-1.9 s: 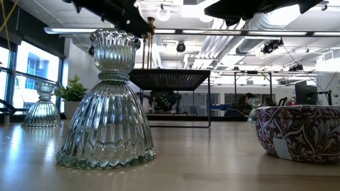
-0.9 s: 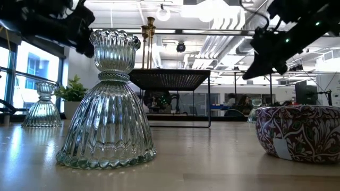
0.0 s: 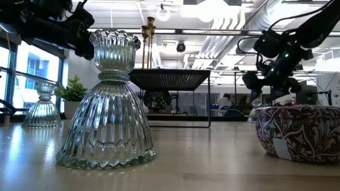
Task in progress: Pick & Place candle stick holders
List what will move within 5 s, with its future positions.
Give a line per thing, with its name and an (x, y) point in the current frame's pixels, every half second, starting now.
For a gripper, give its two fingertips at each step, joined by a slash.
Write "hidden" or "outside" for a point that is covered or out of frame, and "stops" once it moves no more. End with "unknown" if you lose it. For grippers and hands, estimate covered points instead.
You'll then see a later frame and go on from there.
ribbed glass candlestick holder: (256, 110) (256, 110) (234, 70) (181, 72) (172, 74) stops
robot's left gripper: (116, 54)/(116, 54) (116, 54)/(116, 54) (116, 54)/(116, 53) (116, 54)/(116, 54) (116, 54)/(116, 54) (116, 54)/(116, 54) (116, 55)/(116, 54) (115, 59)/(114, 59) (101, 59)/(101, 58) (66, 59)/(65, 55) (50, 73)/(48, 69)
robot's right gripper: (250, 101)/(265, 102) (249, 104)/(256, 105) (228, 62)/(233, 64) (177, 62)/(181, 64) (167, 65)/(171, 66) (166, 68)/(170, 69) (166, 68)/(171, 70) (176, 45)/(181, 47) (199, 37)/(199, 37) (209, 29)/(209, 29) (208, 29)/(208, 29)

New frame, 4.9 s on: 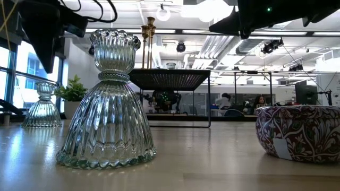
ribbed glass candlestick holder: (44, 105) (44, 105) (45, 102) (81, 89) (135, 87) (150, 101) (151, 104) stops
robot's left gripper: (50, 73)/(49, 67) (52, 86)/(53, 84) (46, 92)/(46, 90) (74, 66)/(71, 58) (146, 74)/(145, 70) (150, 88)/(149, 85) (153, 88)/(153, 83) (154, 53)/(152, 47) (125, 53)/(125, 53) (112, 59)/(112, 59) (113, 70)/(113, 70)

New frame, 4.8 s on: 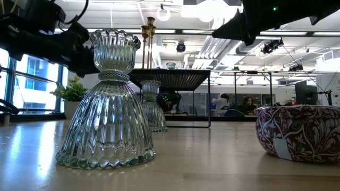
ribbed glass candlestick holder: (151, 107) (151, 107) (151, 107) (151, 107) (151, 107) (151, 107) (151, 107) (151, 107) (154, 90) (162, 79) (172, 70)
robot's left gripper: (112, 69)/(112, 69) (112, 73)/(112, 73) (111, 76)/(111, 75) stops
robot's right gripper: (211, 35)/(211, 35) (202, 40)/(202, 40) (181, 54)/(184, 60) (164, 68)/(170, 76) (160, 61)/(166, 69) (145, 67)/(155, 74) (138, 82)/(150, 86) (139, 89)/(146, 91) (142, 74)/(148, 77) (167, 11)/(169, 21) (177, 34)/(181, 37)

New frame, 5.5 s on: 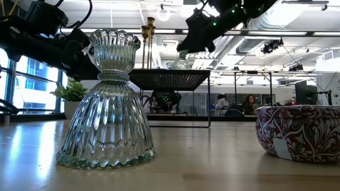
ribbed glass candlestick holder: (182, 60) (182, 63) (178, 64) (173, 69) stops
robot's right gripper: (178, 49)/(182, 52) (178, 54)/(182, 57) (175, 53)/(179, 56) (168, 59)/(172, 61) (168, 61)/(172, 63) (167, 59)/(171, 61) (164, 60)/(169, 63) (168, 52)/(174, 55) (183, 37)/(185, 39) (189, 39)/(189, 40) (158, 9)/(148, 36)

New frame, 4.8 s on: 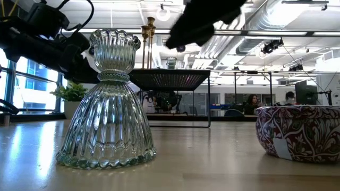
ribbed glass candlestick holder: (109, 101) (109, 101) (109, 101) (108, 100) (137, 45) (160, 38) (171, 61) (171, 64) stops
robot's right gripper: (171, 32)/(166, 44) (134, 7)/(128, 43) (112, 12)/(107, 50) (96, 56)/(97, 73) outside/(104, 12) (159, 28)/(164, 33) (165, 48)/(170, 51) (164, 54)/(168, 57) (161, 49)/(167, 53) (184, 21)/(187, 24) (278, 74)/(279, 75)

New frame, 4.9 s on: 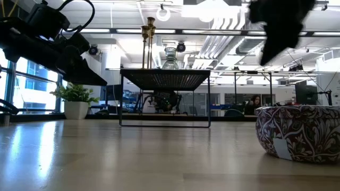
robot's right gripper: (260, 66)/(260, 66) (302, 100)/(315, 101) (289, 118)/(303, 119) (294, 122)/(302, 122) (257, 84)/(265, 90) (204, 66)/(211, 69) (185, 72)/(192, 74) (185, 74)/(192, 76) (185, 78)/(191, 80) stops

